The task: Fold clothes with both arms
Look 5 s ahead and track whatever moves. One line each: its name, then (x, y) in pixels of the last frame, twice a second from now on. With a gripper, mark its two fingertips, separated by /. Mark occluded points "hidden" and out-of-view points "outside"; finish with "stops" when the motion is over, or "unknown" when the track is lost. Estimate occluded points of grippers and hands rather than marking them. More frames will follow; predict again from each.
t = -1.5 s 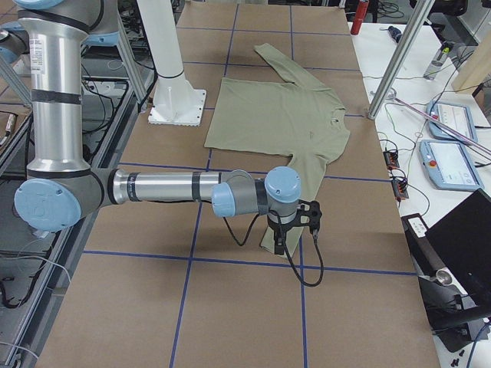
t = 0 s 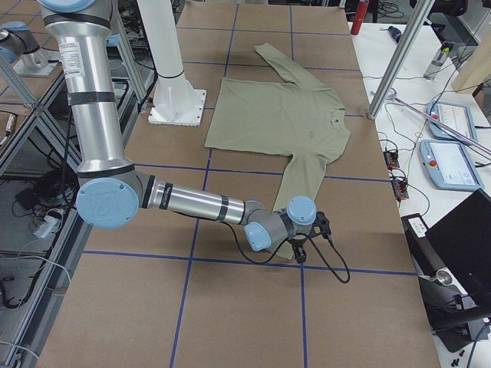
olive green long-sleeve shirt: (285, 126) (285, 126) (285, 126) (285, 126) (285, 126) (285, 125) (285, 125) (285, 124) (284, 121) (283, 118) (282, 115)
robot's right gripper: (289, 238)/(296, 260) (285, 244)/(291, 266) (284, 246)/(289, 265) (284, 243)/(289, 262) (284, 246)/(288, 258) (284, 245)/(286, 249) (282, 230)/(282, 230) (295, 190)/(295, 190) (317, 141)/(317, 142) (321, 101)/(321, 102) (312, 73)/(312, 73)

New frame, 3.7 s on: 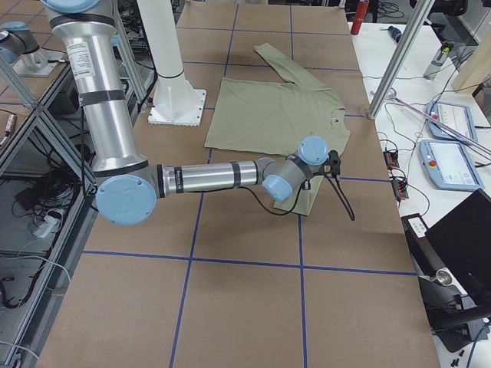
olive green long-sleeve shirt: (285, 123) (284, 120) (282, 117) (281, 114) stops
robot's left gripper: outside outside outside outside outside outside outside outside outside outside/(284, 0) (276, 12)/(277, 16)
robot's right gripper: (306, 170)/(306, 171) (320, 125)/(320, 126) (318, 86)/(318, 87) (308, 72)/(308, 73) (299, 69)/(299, 69) (298, 71)/(299, 71) (302, 70)/(302, 71) (303, 70)/(303, 71) (303, 63)/(304, 74) (296, 69)/(297, 83) (293, 83)/(291, 96)

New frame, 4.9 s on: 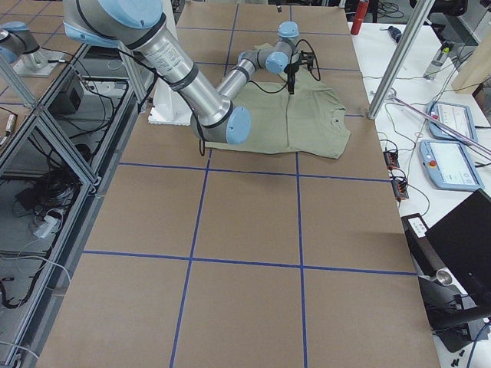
robot's left gripper: (277, 10)/(278, 14) (265, 28)/(269, 33) (258, 37)/(262, 44) (259, 39)/(263, 46) (260, 40)/(263, 47) stops
robot's right gripper: (293, 81)/(292, 95) (289, 93)/(286, 107) (286, 97)/(283, 112) (285, 95)/(282, 111) (285, 95)/(282, 110) stops

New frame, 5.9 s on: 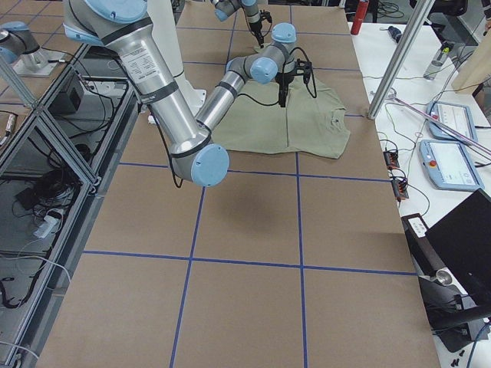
robot's left gripper: (259, 45)/(262, 48) (259, 47)/(260, 48) (259, 46)/(259, 46) (262, 48)/(262, 48) (274, 58)/(274, 58) (289, 58)/(289, 59) (304, 64)/(305, 64) (293, 76)/(293, 76) (293, 94)/(294, 94) (290, 102)/(291, 102) (286, 113)/(286, 113)
robot's right gripper: (285, 91)/(283, 107) (285, 91)/(283, 107) (285, 92)/(282, 108) (281, 99)/(278, 115) (276, 108)/(273, 124) (270, 118)/(266, 134) (268, 123)/(263, 139) (268, 124)/(263, 140) (267, 125)/(262, 141) (266, 128)/(261, 144) (266, 128)/(260, 144)

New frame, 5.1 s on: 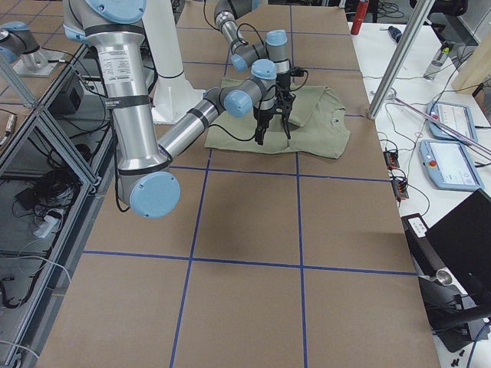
robot's left gripper: (286, 115)/(286, 115) (282, 124)/(283, 124) (278, 123)/(288, 126) (281, 122)/(291, 126) (281, 126)/(290, 130) (275, 131)/(284, 135) (275, 134)/(284, 137) (276, 136)/(284, 139) (276, 138)/(285, 141) (274, 142)/(282, 144) (272, 143)/(281, 144)

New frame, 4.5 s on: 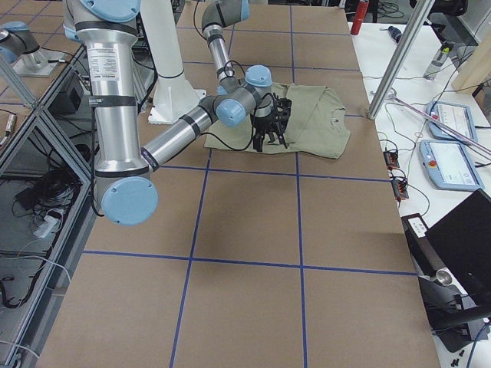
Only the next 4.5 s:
robot's left gripper: (273, 142)/(282, 144) (272, 143)/(281, 144) (279, 137)/(288, 138) (268, 110)/(274, 112) (255, 73)/(256, 76) (250, 60)/(250, 63) stops
robot's right gripper: (265, 134)/(260, 151) (264, 135)/(259, 153) (261, 134)/(255, 151) (257, 130)/(251, 147) (244, 125)/(238, 141) (223, 128)/(217, 143) (217, 132)/(212, 146) (213, 135)/(208, 149) (212, 138)/(208, 149) (211, 141)/(209, 148)

